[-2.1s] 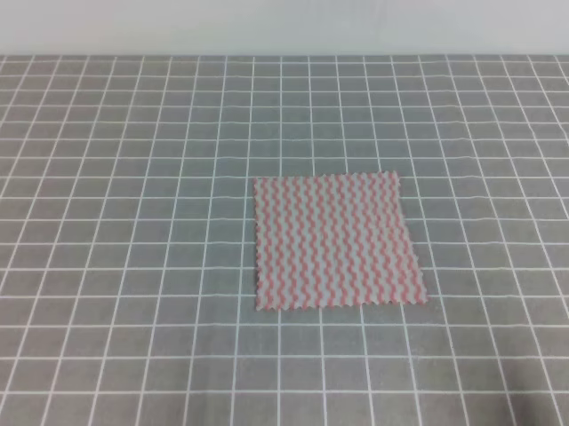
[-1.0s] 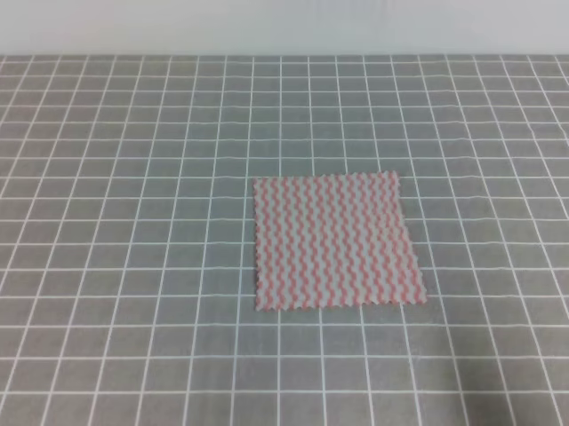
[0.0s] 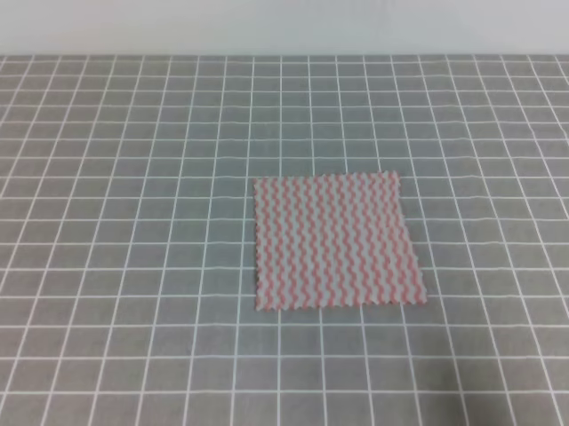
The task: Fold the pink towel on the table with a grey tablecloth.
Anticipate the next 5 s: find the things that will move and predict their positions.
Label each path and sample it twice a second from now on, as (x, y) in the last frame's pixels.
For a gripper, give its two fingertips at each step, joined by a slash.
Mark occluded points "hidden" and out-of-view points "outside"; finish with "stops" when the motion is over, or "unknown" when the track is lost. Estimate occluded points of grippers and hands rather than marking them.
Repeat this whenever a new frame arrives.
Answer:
pink zigzag towel: (334, 241) (334, 241) (334, 241) (334, 241) (334, 241) (331, 240) (322, 233) (317, 226) (317, 225) (318, 223) (321, 217)
left gripper: outside (92, 243)/(75, 218) (114, 248)/(98, 221) (124, 251)/(108, 222) (135, 255)/(116, 232) (134, 272)/(118, 238) (157, 326)/(158, 275) (218, 363)/(236, 312) (276, 343)/(293, 302) (282, 335)/(294, 294) (284, 304)/(286, 266)
right gripper: outside (513, 257)/(516, 271) (457, 258)/(470, 277) (400, 263)/(428, 288) (387, 264)/(406, 291) (383, 247)/(410, 274) (371, 208)/(398, 235) (365, 183)/(390, 207) (364, 178)/(389, 201) (364, 178)/(387, 197) (365, 178)/(389, 195)

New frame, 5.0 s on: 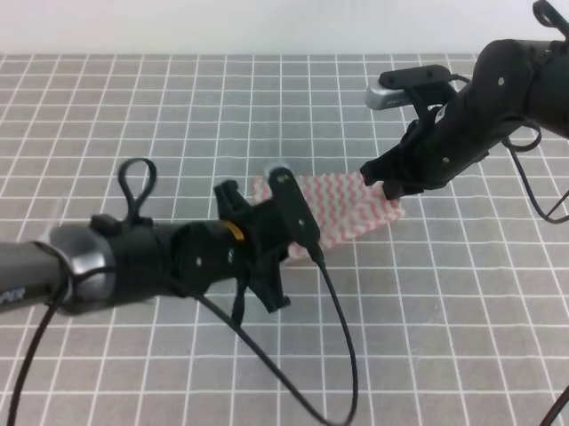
pink zigzag towel: (321, 217) (328, 210) (329, 207) (330, 205) (330, 204) (331, 202) (332, 197) (331, 197) (331, 197) (331, 197) (324, 196)
left gripper: (284, 304)/(286, 266) (293, 257)/(290, 217) (291, 236)/(289, 195) (288, 233)/(288, 192) (285, 235)/(288, 195) (285, 234)/(289, 196) (291, 224)/(296, 190) (293, 224)/(298, 190) (304, 226)/(309, 192) (295, 238)/(296, 200) (293, 243)/(290, 204)
right gripper: (365, 178)/(389, 195) (367, 185)/(393, 200) (366, 189)/(394, 200) (363, 189)/(390, 199) (362, 188)/(384, 197) (363, 182)/(382, 193) (378, 162)/(395, 178) (379, 177)/(390, 199) (377, 180)/(389, 202) (368, 188)/(380, 217) (364, 172)/(380, 201)

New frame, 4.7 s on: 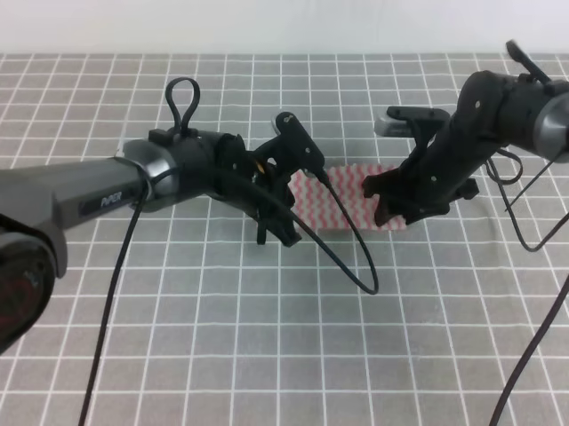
pink zigzag towel: (331, 197) (319, 195) (307, 197) (294, 198) (287, 199) stops
left gripper: (293, 242)/(291, 204) (293, 243)/(290, 204) (282, 183)/(276, 141) (272, 122)/(262, 78) (272, 117)/(262, 76) (272, 122)/(262, 82) (241, 132)/(233, 85) (189, 149)/(184, 91) (136, 166)/(135, 97) outside outside
right gripper: (366, 190)/(380, 221) (362, 161)/(380, 187) (333, 164)/(347, 191) (304, 168)/(313, 195) (277, 171)/(285, 197) (264, 170)/(260, 196) (267, 139)/(260, 165) (281, 92)/(280, 117) (295, 45)/(301, 70) (361, 86)/(386, 142) (461, 165)/(504, 250)

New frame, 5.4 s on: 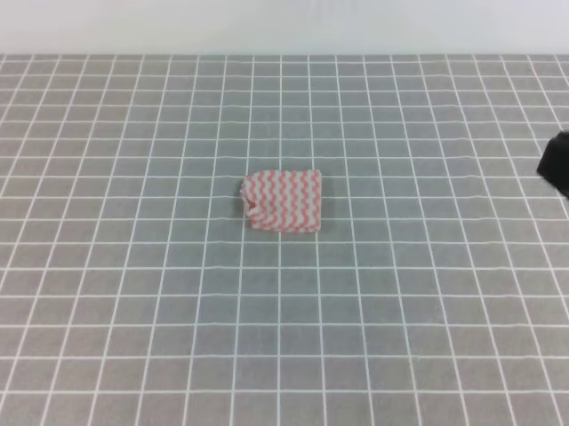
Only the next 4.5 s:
right gripper: (540, 167)/(563, 193) (546, 220)/(555, 242) outside outside outside outside outside outside outside outside

